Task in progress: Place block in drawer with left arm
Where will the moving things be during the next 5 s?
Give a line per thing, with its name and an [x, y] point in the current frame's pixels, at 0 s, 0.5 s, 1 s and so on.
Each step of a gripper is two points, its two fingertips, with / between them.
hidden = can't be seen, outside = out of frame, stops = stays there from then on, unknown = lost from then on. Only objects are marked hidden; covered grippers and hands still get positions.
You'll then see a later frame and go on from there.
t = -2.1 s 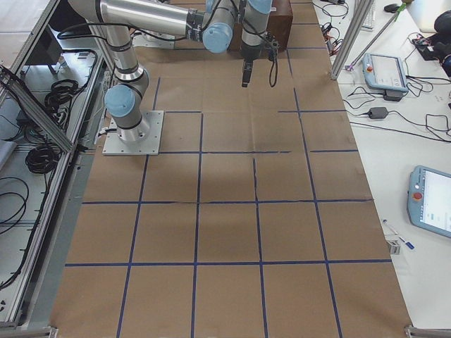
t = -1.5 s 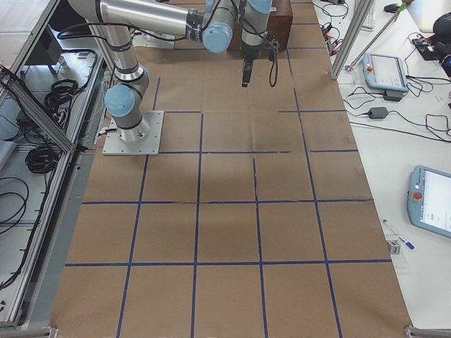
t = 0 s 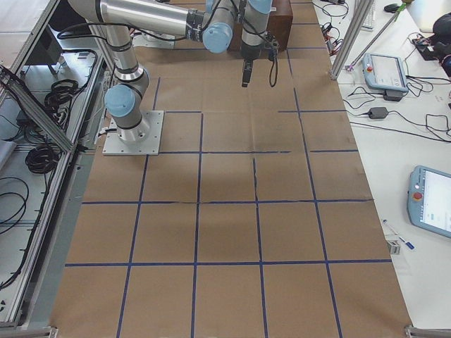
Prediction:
robot's left gripper: outside outside outside outside outside outside outside/[239, 2] outside/[240, 4] stops

